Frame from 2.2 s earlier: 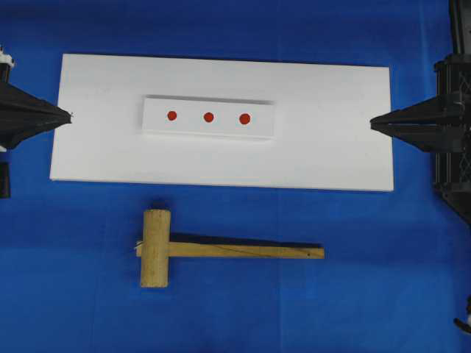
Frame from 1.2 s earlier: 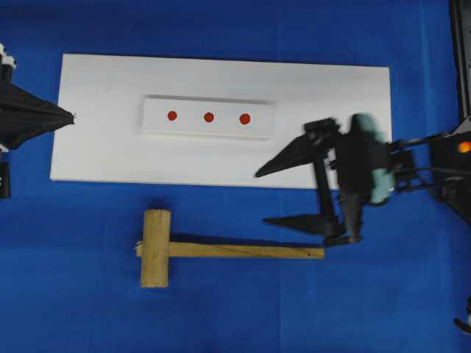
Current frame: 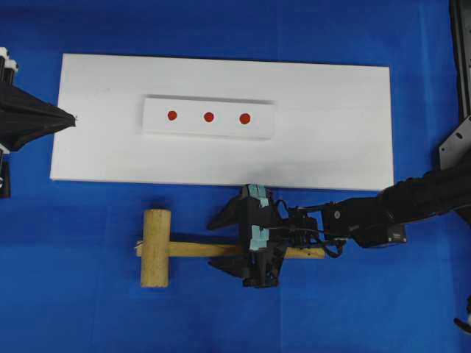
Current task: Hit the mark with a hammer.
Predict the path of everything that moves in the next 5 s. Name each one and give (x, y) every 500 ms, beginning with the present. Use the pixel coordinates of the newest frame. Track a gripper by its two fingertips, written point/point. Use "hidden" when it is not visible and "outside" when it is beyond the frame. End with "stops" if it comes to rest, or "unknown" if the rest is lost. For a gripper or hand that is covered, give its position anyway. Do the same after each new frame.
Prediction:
wooden hammer: (230, 249) (231, 245) (235, 236) (235, 206) (234, 157) (230, 123) (225, 110) (222, 107) stops
robot's left gripper: (72, 115)/(71, 119) (72, 115)/(71, 119) (72, 116)/(72, 120) (73, 118)/(73, 122) (74, 118)/(73, 122) (74, 118)/(73, 122) (74, 118)/(73, 122) (74, 118)/(73, 121) (79, 88)/(74, 134) (103, 85)/(101, 137) (155, 80)/(159, 130)
robot's right gripper: (211, 268)/(214, 226) (210, 251)/(211, 244) (211, 240)/(211, 232) (208, 205)/(208, 196) (207, 143)/(208, 135) (207, 124)/(208, 115) (201, 106)/(200, 97) stops

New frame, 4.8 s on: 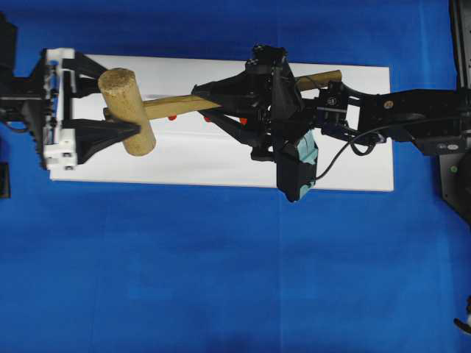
wooden hammer: (221, 107) (221, 105) (221, 106) (221, 107) (221, 109) (223, 115) (223, 117) (223, 117) (224, 121) (234, 122) (243, 122)
robot's left gripper: (139, 81)/(143, 131) (161, 85)/(164, 122) (161, 91)/(163, 117) (159, 92)/(162, 118) (159, 96)/(160, 126) (159, 102)/(160, 132) (160, 104)/(160, 135) (160, 104)/(160, 135) (159, 90)/(160, 150) (120, 91)/(119, 149) (51, 92)/(48, 152)
robot's right gripper: (199, 104)/(198, 96) (199, 103)/(198, 94) (199, 105)/(198, 96) (203, 126)/(199, 76) (217, 144)/(216, 80) (217, 151)/(218, 89) (217, 125)/(217, 111) (217, 122)/(217, 117) (218, 122)/(218, 117) (227, 124)/(228, 119) (241, 125)/(242, 120)

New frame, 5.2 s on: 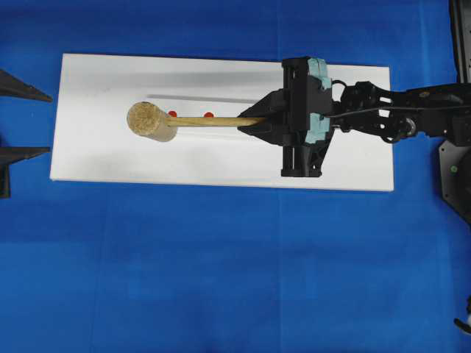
wooden hammer: (247, 121) (247, 100) (245, 108) (258, 111) (275, 104) (278, 113) (298, 107) (320, 104) (321, 107) (313, 107) (297, 108)
robot's right gripper: (241, 124)/(241, 119) (241, 96)/(242, 91) (243, 123)/(245, 119) (249, 117)/(250, 113) (276, 108)/(277, 104) (277, 126)/(279, 122) (291, 113)/(292, 109) (324, 110)/(325, 105) (325, 135)/(326, 131) (318, 116)/(319, 112) (296, 114)/(297, 110)

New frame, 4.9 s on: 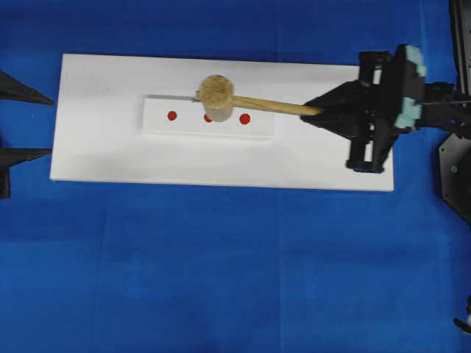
wooden hammer: (307, 107) (261, 109) (250, 109) (250, 110) (250, 110) (250, 110) (250, 110) (246, 112) (241, 114) (237, 113) (230, 124)
robot's left gripper: (53, 98)/(51, 155) (53, 98)/(51, 155) (64, 90)/(65, 147) (120, 78)/(126, 132) (176, 73)/(182, 128) (185, 81)/(190, 118) (186, 87)/(189, 116) (183, 88)/(186, 117) (178, 92)/(183, 118) (172, 108)/(180, 119) (160, 124)/(167, 127)
robot's right gripper: (305, 115)/(306, 110) (253, 114)/(254, 109) (249, 116)/(250, 111) (249, 116)/(250, 111) (249, 116)/(250, 111) (249, 116)/(250, 111) (249, 120)/(250, 115) (248, 127)/(251, 109) (241, 139)/(250, 88) (240, 138)/(247, 84) (240, 138)/(246, 84)

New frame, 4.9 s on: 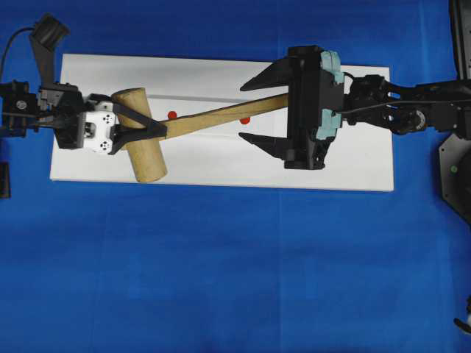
wooden hammer: (231, 123) (225, 127) (228, 135) (229, 137) (237, 136) (261, 131) (257, 162) (247, 204) (241, 242) (235, 250) (230, 251)
robot's left gripper: (162, 124)/(169, 127) (160, 128)/(167, 132) (160, 131)/(167, 135) (159, 132)/(170, 137) (151, 132)/(166, 140) (112, 135)/(123, 149) (101, 122)/(109, 147) (98, 87)/(107, 132) (93, 84)/(102, 128) (92, 83)/(101, 127) (89, 78)/(100, 121)
robot's right gripper: (240, 138)/(246, 84) (232, 141)/(237, 88) (232, 129)/(232, 120) (234, 132)/(234, 123) (236, 133)/(236, 124) (263, 133)/(263, 124) (262, 144)/(263, 136) (245, 219)/(246, 210) (239, 244)/(241, 235) (232, 253)/(233, 246) (233, 256)/(234, 249)

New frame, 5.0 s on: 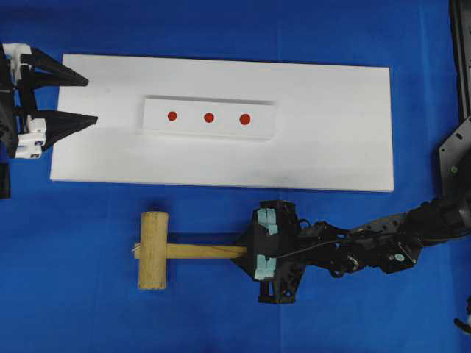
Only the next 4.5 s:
robot's left gripper: (89, 78)/(100, 121) (88, 78)/(100, 121) (88, 79)/(100, 121) (87, 77)/(98, 120) (73, 70)/(82, 118) (49, 67)/(56, 122) (41, 80)/(46, 134) (43, 86)/(47, 139) stops
robot's right gripper: (233, 256)/(234, 249) (235, 257)/(236, 249) (233, 272)/(238, 229) (243, 235)/(245, 186) (266, 141)/(274, 93) (356, 135)/(359, 85) (381, 157)/(383, 114) stops

